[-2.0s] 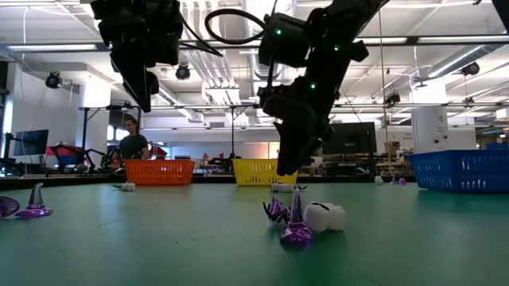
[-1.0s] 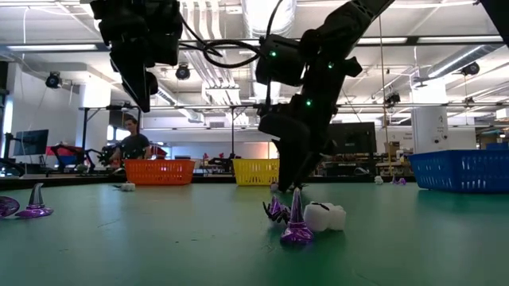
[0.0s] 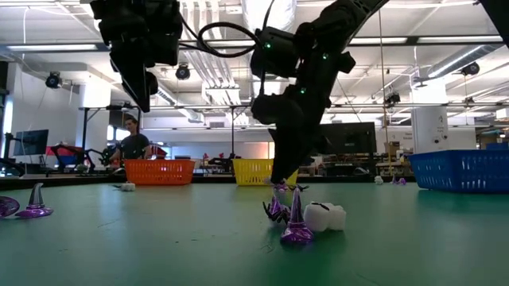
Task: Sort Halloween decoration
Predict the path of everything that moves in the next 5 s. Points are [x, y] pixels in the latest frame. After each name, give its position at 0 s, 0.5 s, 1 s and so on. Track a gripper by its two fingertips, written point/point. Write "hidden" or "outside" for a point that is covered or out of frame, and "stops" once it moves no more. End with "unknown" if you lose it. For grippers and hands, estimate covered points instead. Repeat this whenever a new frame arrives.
white ghost figurine: [277, 181] [321, 151] [367, 141] [414, 136] [442, 133] hidden hidden hidden hidden hidden hidden
robot's left gripper: [146, 111]/[142, 100] [143, 111]/[139, 101] [142, 111]/[137, 101] [141, 111]/[136, 101] [141, 112]/[137, 102] [138, 112]/[134, 102] [119, 117]/[122, 106] [103, 119]/[99, 103] [66, 144]/[54, 124] [51, 172]/[38, 148] [44, 195]/[32, 177]
robot's right gripper: [279, 182]/[280, 182] [315, 152]/[316, 152] [377, 131]/[377, 131] [435, 129]/[436, 129] [453, 134]/[457, 135] [452, 129]/[463, 131] [411, 95]/[420, 99] [392, 76]/[400, 81] [379, 62]/[386, 67] stops

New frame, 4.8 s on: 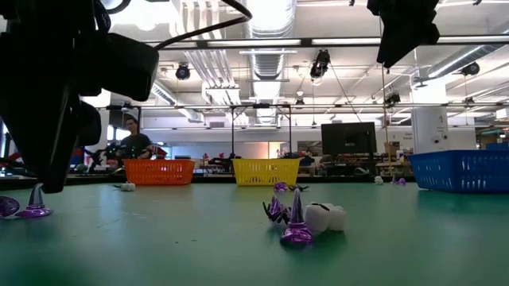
purple witch hat: [35, 204] [35, 204] [35, 204] [37, 203] [42, 202] [41, 188] [98, 132] [119, 138] [140, 145] [161, 151] hidden
robot's left gripper: [49, 192]/[35, 173] [44, 197]/[35, 183] [40, 215]/[30, 206] [48, 215]/[42, 211] [46, 214]/[45, 213] [42, 196]/[42, 196] [102, 141]/[102, 141] [155, 128]/[155, 128] [161, 134]/[161, 134] [167, 150]/[167, 150] [165, 154]/[168, 155]
robot's right gripper: [380, 63]/[386, 68] [383, 64]/[388, 68] [384, 66]/[389, 70] [384, 66]/[389, 70] [384, 66]/[389, 70] [384, 66]/[389, 70] [384, 66]/[389, 70] [384, 66]/[389, 70] [384, 66]/[389, 70] [382, 66]/[389, 70] [378, 75]/[387, 79]

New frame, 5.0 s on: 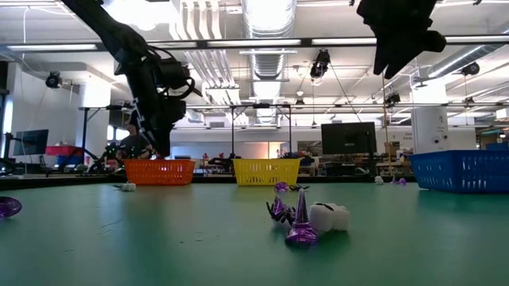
robot's left gripper: [165, 154]/[168, 155] [160, 138]/[162, 138] [156, 101]/[158, 98] [147, 93]/[149, 89] [124, 107]/[124, 101] [170, 106]/[168, 101] [220, 122]/[219, 119] [246, 143]/[245, 140] [259, 164]/[258, 161] [265, 168]/[264, 166] [274, 164]/[273, 162]
robot's right gripper: [378, 75]/[387, 79] [341, 75]/[349, 82] [315, 96]/[327, 104] [279, 112]/[292, 118] [277, 101]/[290, 108] [305, 97]/[319, 102] [309, 79]/[322, 86] [337, 78]/[349, 82] [340, 74]/[352, 78] stops

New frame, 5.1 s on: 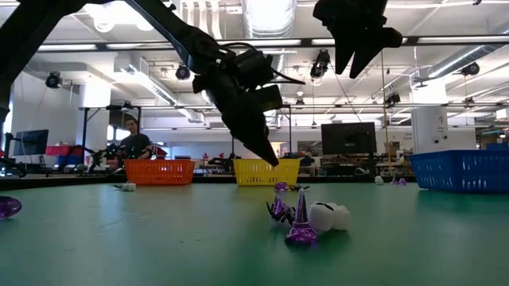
robot's left gripper: [276, 163]/[275, 161] [277, 183]/[277, 181] [275, 193]/[275, 191] [272, 188]/[272, 187] [272, 183]/[272, 183] [266, 186]/[266, 186] [268, 169]/[268, 169] [271, 174]/[272, 174] [278, 178]/[280, 177] [276, 189]/[279, 190] [278, 189]/[278, 189]
robot's right gripper: [341, 74]/[352, 78] [342, 74]/[353, 78] [343, 75]/[354, 79] [346, 76]/[358, 79] [347, 76]/[358, 79] [347, 76]/[358, 79] [347, 76]/[358, 79] [349, 76]/[360, 79] stops

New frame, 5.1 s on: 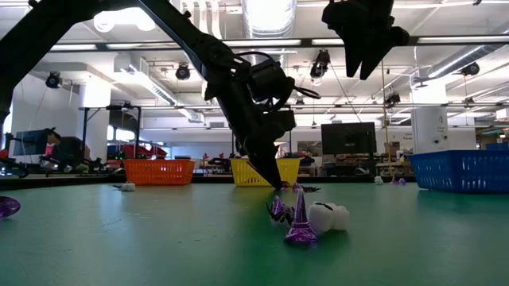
purple witch hat: [283, 185] [283, 177] [264, 150] [221, 141] [183, 151] hidden hidden hidden hidden hidden hidden
robot's left gripper: [277, 189]/[278, 189] [278, 178]/[278, 178] [258, 151]/[258, 151] [216, 141]/[216, 141] [177, 151]/[177, 151] [163, 157]/[163, 157] [162, 157]/[163, 158] [158, 157]/[159, 156] [162, 130]/[162, 127] [138, 135]/[138, 132] [129, 136]/[130, 133]
robot's right gripper: [352, 77]/[363, 80] [352, 77]/[363, 80] [353, 77]/[364, 80] [353, 76]/[364, 79] [352, 75]/[364, 78] [351, 75]/[364, 78] [350, 75]/[364, 78] [343, 73]/[356, 77] [312, 62]/[325, 69] [305, 89]/[318, 95] [306, 123]/[320, 127]

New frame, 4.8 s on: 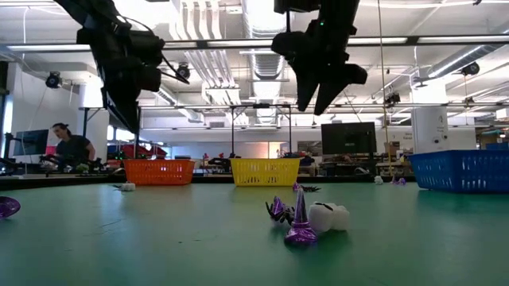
robot's left gripper: [134, 132]/[135, 129] [129, 136]/[129, 133] [128, 127]/[127, 122] [122, 125]/[122, 121] [118, 118]/[119, 112] [105, 115]/[105, 109] stops
robot's right gripper: [304, 111]/[318, 115] [306, 130]/[321, 133] [309, 123]/[324, 129] [302, 117]/[308, 125] [319, 98]/[314, 112] [311, 71]/[303, 93] [315, 125]/[310, 143] [310, 104]/[300, 129] [308, 101]/[292, 125] [325, 115]/[295, 136] [370, 208]/[327, 214]

